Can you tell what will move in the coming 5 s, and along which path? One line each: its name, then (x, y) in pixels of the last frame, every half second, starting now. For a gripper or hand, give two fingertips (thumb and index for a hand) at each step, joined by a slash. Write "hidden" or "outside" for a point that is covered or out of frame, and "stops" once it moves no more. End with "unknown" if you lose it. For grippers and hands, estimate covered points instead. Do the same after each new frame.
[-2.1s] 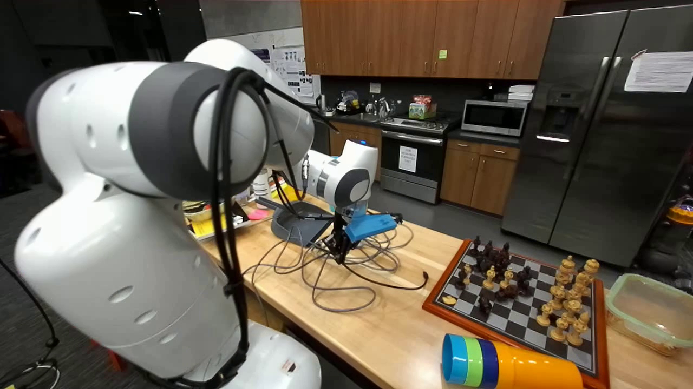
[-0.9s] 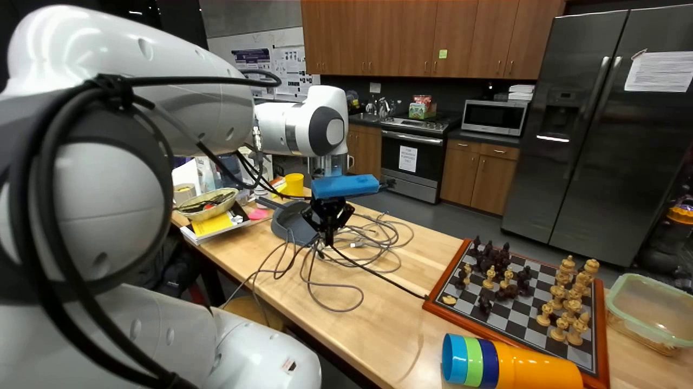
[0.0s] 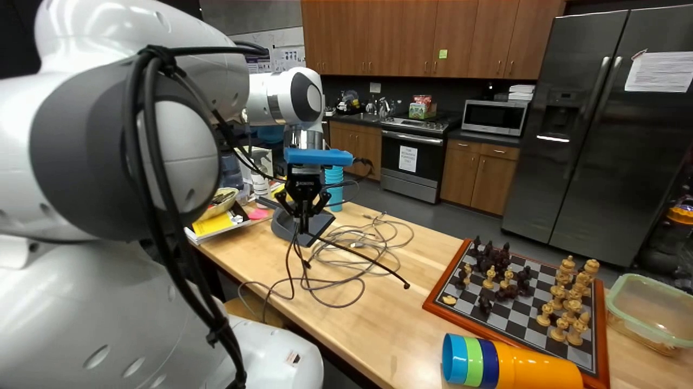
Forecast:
black cable: (324, 257) (320, 254) (304, 238) (283, 223) (283, 212) (285, 207) (288, 202) (292, 196) (297, 189) (303, 182) (309, 174)
human hand on the right: outside outside outside outside outside outside outside (534, 205)/(537, 211) (470, 197)/(474, 203) (407, 189)/(410, 195) (361, 184)/(364, 189)
gripper: (305, 235)/(303, 235) (301, 230)/(298, 230) (282, 214)/(279, 214) (261, 199)/(258, 199) (267, 187)/(265, 187) (270, 170)/(268, 171) (274, 158)/(272, 158) (281, 151)/(280, 152) (293, 141)/(291, 141) (304, 136)/(302, 137) (304, 136)/(302, 136)

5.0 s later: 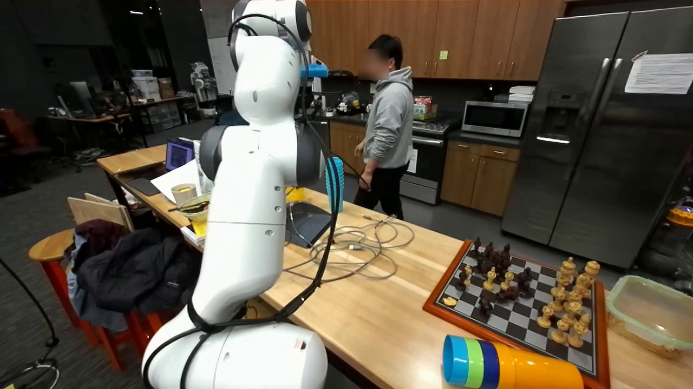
black cable: (309, 174) (318, 175) (325, 180) (329, 184) (328, 184) (325, 188) (313, 196) (305, 202) (300, 208) (291, 217) (287, 219)
human hand on the left: (358, 152)/(356, 157) outside outside outside outside outside outside (325, 170)/(323, 176) (381, 181)/(379, 187) (491, 179)/(488, 187) (561, 212)/(555, 219)
human hand on the right: (361, 184)/(364, 189) outside outside outside outside outside (332, 164)/(333, 169) (372, 168)/(374, 172) (391, 165)/(393, 169) outside outside
gripper: (304, 136)/(302, 136) (300, 135)/(298, 135) (296, 150)/(294, 150) (298, 161)/(296, 160) (301, 164)/(298, 164) (302, 166)/(300, 166) (293, 174)/(291, 174) (292, 178)/(290, 178) (286, 184)/(285, 184) (272, 194)/(271, 194) (265, 199)/(264, 199)

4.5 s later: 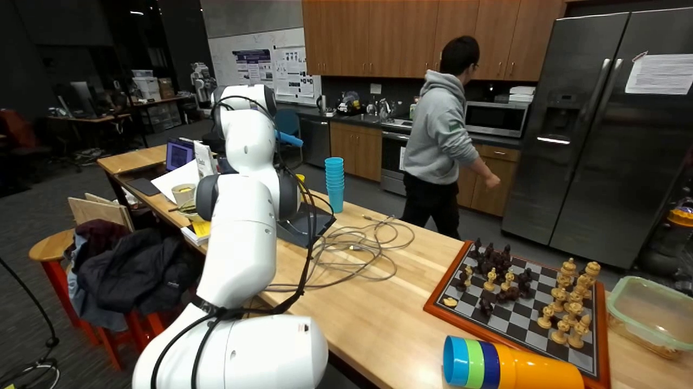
black cable: (290, 217) (287, 219) (285, 220) (287, 219) (289, 218) (291, 216) (292, 215) (294, 211) (303, 203) (307, 202) (305, 212)
human hand on the left: (498, 179)/(495, 187) (566, 214)/(559, 221) (606, 236)/(598, 242) outside outside outside outside outside outside outside outside
gripper: (271, 195)/(270, 195) (265, 200)/(264, 199) (267, 199)/(266, 199) (272, 192)/(271, 192) (276, 191)/(275, 191) (277, 192)/(275, 191) (276, 192)/(274, 192) (282, 186)/(281, 186) (294, 172)/(292, 172) (299, 172)/(298, 173) (298, 187)/(297, 188)

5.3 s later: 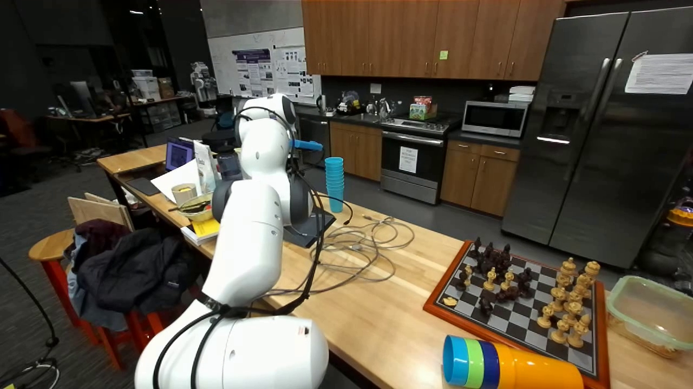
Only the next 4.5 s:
black cable: (302, 218) (298, 225) (298, 226) (302, 238) (304, 238) (309, 240) stops
stack of blue cups: (336, 184) (336, 184) (336, 184) (336, 184) (336, 184) (347, 186) (370, 193) hidden hidden hidden
gripper: (295, 198)/(294, 198) (289, 211)/(287, 211) (288, 212)/(287, 212) (291, 211)/(284, 212) (299, 204)/(285, 206) (313, 193)/(296, 195) (327, 190)/(308, 191) (339, 190)/(320, 191) (347, 192)/(327, 192) (362, 190)/(342, 189)

